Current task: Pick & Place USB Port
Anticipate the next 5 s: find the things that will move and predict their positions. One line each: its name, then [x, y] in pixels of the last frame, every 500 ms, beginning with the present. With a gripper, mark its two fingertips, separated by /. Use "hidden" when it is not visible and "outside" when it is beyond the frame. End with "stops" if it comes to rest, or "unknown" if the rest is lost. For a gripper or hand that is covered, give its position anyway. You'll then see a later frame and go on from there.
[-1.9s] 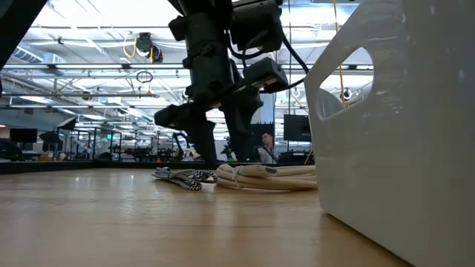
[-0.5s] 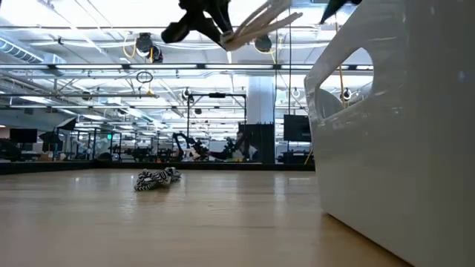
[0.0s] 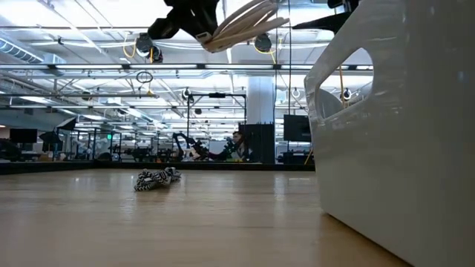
beige coiled cable: [246, 26] [260, 13] [260, 13] [261, 3] hidden hidden hidden hidden hidden hidden hidden
robot's left gripper: [216, 50]/[219, 47] [238, 34]/[241, 31] [234, 39]/[237, 36] [222, 13]/outside outside outside outside outside outside [225, 7]/outside [150, 124]/[159, 125]
robot's right gripper: outside/[291, 34] outside/[285, 30] outside/[279, 11] outside outside outside outside outside outside outside/[425, 20] outside

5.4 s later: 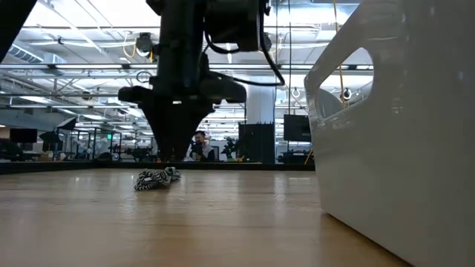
black-and-white braided cable: [157, 179] [140, 179] [174, 155] hidden hidden hidden hidden hidden hidden hidden hidden
robot's left gripper: [159, 154]/[170, 156] [137, 191]/[156, 197] [174, 152]/[174, 152] outside outside outside outside outside outside outside [252, 12]/[252, 12]

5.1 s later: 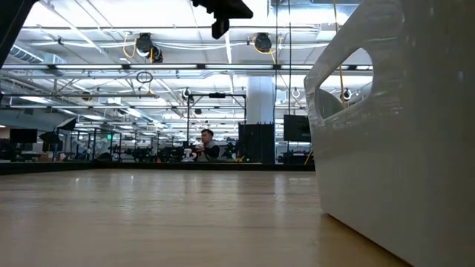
robot's left gripper: [251, 12]/[251, 12] outside [193, 28]/[193, 28] [150, 61]/[150, 61] [137, 104]/[137, 104] [121, 142]/[121, 142] [119, 147]/[119, 147] [129, 130]/[129, 130] [126, 141]/[126, 140] stops
robot's right gripper: outside outside [294, 25]/[294, 25] [332, 71]/[332, 71] [354, 100]/[354, 100] [365, 122]/[365, 122] [372, 131]/[372, 131] [372, 132]/[372, 132] [367, 123]/[367, 123] [355, 86]/[355, 86] [355, 85]/[355, 85]

